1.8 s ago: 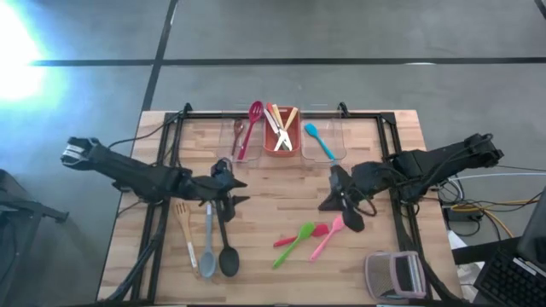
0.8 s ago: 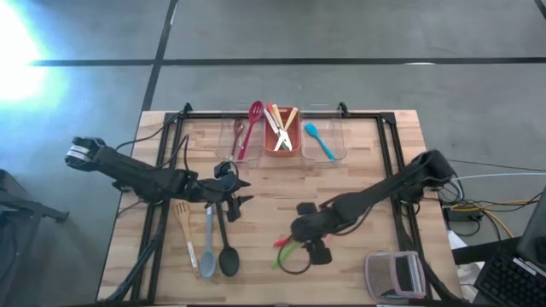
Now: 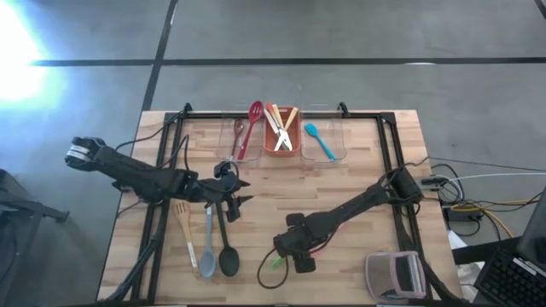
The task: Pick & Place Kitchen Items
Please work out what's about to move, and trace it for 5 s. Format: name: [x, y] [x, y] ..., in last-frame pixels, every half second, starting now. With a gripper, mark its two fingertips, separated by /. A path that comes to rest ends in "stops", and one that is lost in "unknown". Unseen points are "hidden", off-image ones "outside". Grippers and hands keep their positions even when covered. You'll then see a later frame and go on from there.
robot's left gripper: [250, 185]/[253, 196] [250, 185]/[253, 196] [250, 185]/[253, 196] [252, 205]/[252, 216] [264, 236]/[262, 245] [271, 242]/[269, 251] [271, 243]/[269, 253] [270, 246]/[268, 255] [278, 258]/[275, 267] [282, 249]/[279, 259] [283, 244]/[280, 255]
robot's right gripper: [294, 253]/[293, 244] [296, 249]/[294, 240] [296, 242]/[296, 241] [296, 242]/[296, 242] [295, 241]/[295, 241] [294, 242]/[294, 241] [294, 243]/[294, 242] stops

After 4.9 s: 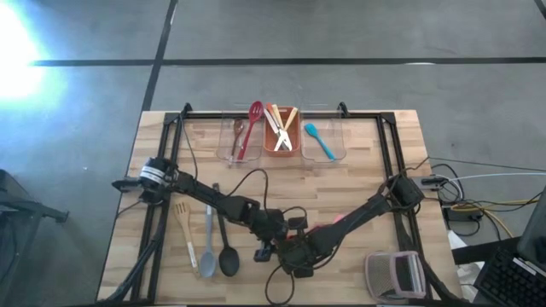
green silicone spoon: hidden hidden hidden hidden hidden [297, 245] [295, 242] [298, 214] [296, 199] [295, 190] [295, 189]
robot's left gripper: [284, 244]/[281, 255] [282, 246]/[280, 257] [283, 244]/[282, 249] [283, 246]/[282, 248] [284, 248]/[284, 249] [282, 245]/[282, 247] [283, 243]/[283, 245] [291, 218]/[291, 220] [288, 195]/[287, 197] stops
robot's right gripper: [291, 246]/[291, 245] [291, 246]/[291, 245] [291, 246]/[291, 245] [292, 246]/[292, 245] [294, 248]/[293, 241] [307, 241]/[307, 231] [335, 214]/[336, 204] [334, 207]/[336, 198] [323, 206]/[325, 196] [315, 196]/[316, 187] [297, 197]/[298, 188]

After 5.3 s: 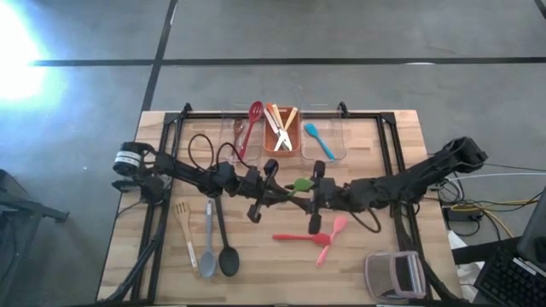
green silicone spoon: [295, 189] [303, 184] [313, 165] [325, 126] [326, 121] [321, 123] [320, 129] [319, 133] [319, 135] stops
robot's left gripper: [291, 194]/[290, 196] [291, 196]/[291, 198] [294, 193]/[289, 208] [287, 191]/[282, 208] [284, 189]/[279, 205] stops
robot's right gripper: [285, 195]/[286, 187] [284, 192]/[284, 192] [311, 171]/[312, 170] [320, 135]/[320, 135] [319, 119]/[320, 119] [316, 123]/[316, 123] [316, 134]/[316, 133] [317, 139]/[317, 139] [317, 138]/[317, 138] [316, 139]/[319, 137] [317, 129]/[319, 127]

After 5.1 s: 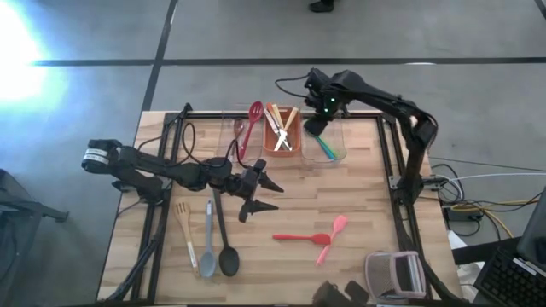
black serving spoon: [224, 237] [224, 237] [224, 237] [224, 237] [224, 237] [224, 237] [227, 235] [231, 232] [228, 228] [229, 226] [235, 211]
robot's left gripper: [282, 190]/[277, 207] [281, 192]/[277, 208] [251, 193]/[251, 207] [222, 207]/[230, 214] [219, 227]/[227, 231] [216, 228]/[225, 232] [223, 231]/[232, 236] [230, 226]/[236, 230] [233, 221]/[233, 221] [237, 222]/[237, 223] [244, 222]/[244, 223]
robot's right gripper: [316, 127]/[318, 125] [323, 144]/[323, 143] [325, 185]/[325, 185] [321, 194]/[321, 193] [320, 193]/[320, 193] [319, 193]/[319, 193] stops

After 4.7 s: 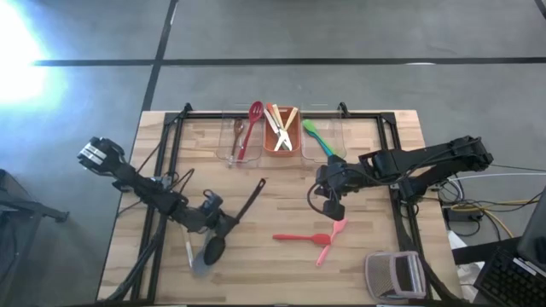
black serving spoon: [231, 226] [237, 200] [243, 175] [243, 149] [242, 126] [243, 114] [245, 114] [246, 120] [245, 127] stops
robot's left gripper: [240, 223]/[240, 224] [246, 213]/[247, 214] [248, 173]/[248, 174] [247, 145]/[248, 146] [242, 122]/[243, 123] [244, 107]/[245, 108] [248, 107]/[249, 107] [249, 117]/[249, 118] [248, 124]/[249, 124] [247, 119]/[252, 122] [234, 108]/[238, 113]

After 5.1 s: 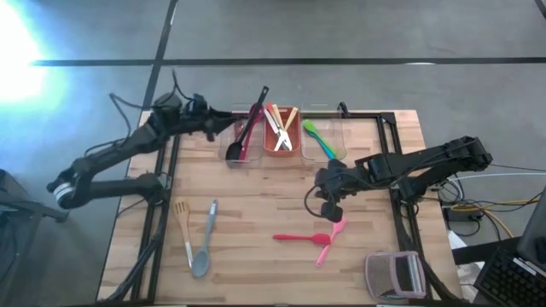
robot's left gripper: [232, 112]/[234, 117] [228, 142]/[226, 149] [228, 160]/[226, 168] [232, 155]/[233, 162] [237, 162]/[238, 170] [244, 164]/[246, 173] [243, 171]/[245, 181] [242, 167]/[245, 177] [241, 167]/[244, 177] [234, 165]/[237, 174] [229, 154]/[234, 164]
robot's right gripper: [316, 196]/[316, 195] [314, 195]/[314, 195] [313, 196]/[313, 196] [309, 194]/[309, 194] [306, 182]/[306, 181] [320, 189]/[320, 189] [314, 186]/[314, 185] [313, 191]/[312, 184] [311, 200]/[309, 190] [313, 218]/[314, 208] [318, 223]/[321, 214]

